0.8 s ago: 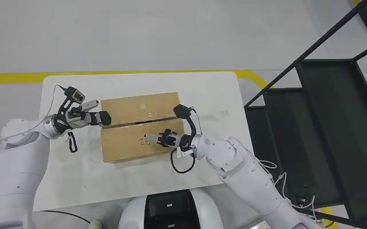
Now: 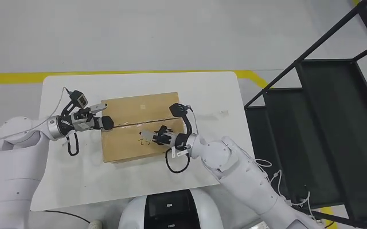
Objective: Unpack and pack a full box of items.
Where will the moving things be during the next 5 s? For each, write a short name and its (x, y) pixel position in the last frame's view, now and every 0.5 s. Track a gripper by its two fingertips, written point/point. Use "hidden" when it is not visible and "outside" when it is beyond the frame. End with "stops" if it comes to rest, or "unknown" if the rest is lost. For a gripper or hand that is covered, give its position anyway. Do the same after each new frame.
clear packing tape strip: (206, 117) (206, 117) (206, 117) (206, 117) (206, 117) (206, 117) (202, 111) (196, 111) (193, 108) (188, 102) (177, 106)
robot's left gripper: (113, 123)/(104, 104) (110, 128)/(106, 111) (113, 128)/(113, 112) stops
robot's right gripper: (140, 134)/(161, 132) (149, 134)/(169, 133) (160, 139)/(179, 140) (182, 134)/(197, 141) (188, 119)/(192, 132) (186, 111)/(186, 124) (184, 110)/(185, 116) (181, 110)/(185, 113) (170, 110)/(177, 112) (154, 114)/(164, 114) (138, 117)/(152, 116)

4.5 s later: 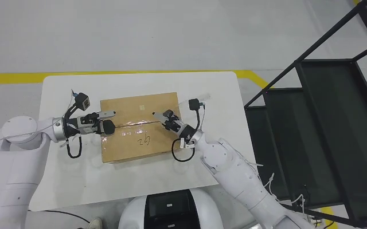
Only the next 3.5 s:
clear packing tape strip: (188, 102) (177, 106) (165, 109) (154, 112) (144, 118) (142, 120) stops
robot's left gripper: (113, 128)/(113, 112) (113, 128)/(113, 112) (112, 124)/(110, 107) (80, 105)/(62, 84) (53, 105)/(26, 83) (51, 106)/(23, 85) (51, 106)/(23, 85) (61, 105)/(37, 84)
robot's right gripper: (154, 114)/(164, 114) (138, 117)/(152, 116) (124, 121)/(139, 118) (112, 122)/(129, 118) (96, 127)/(116, 122) (91, 123)/(111, 119) (93, 115)/(112, 112) (162, 103)/(172, 103)

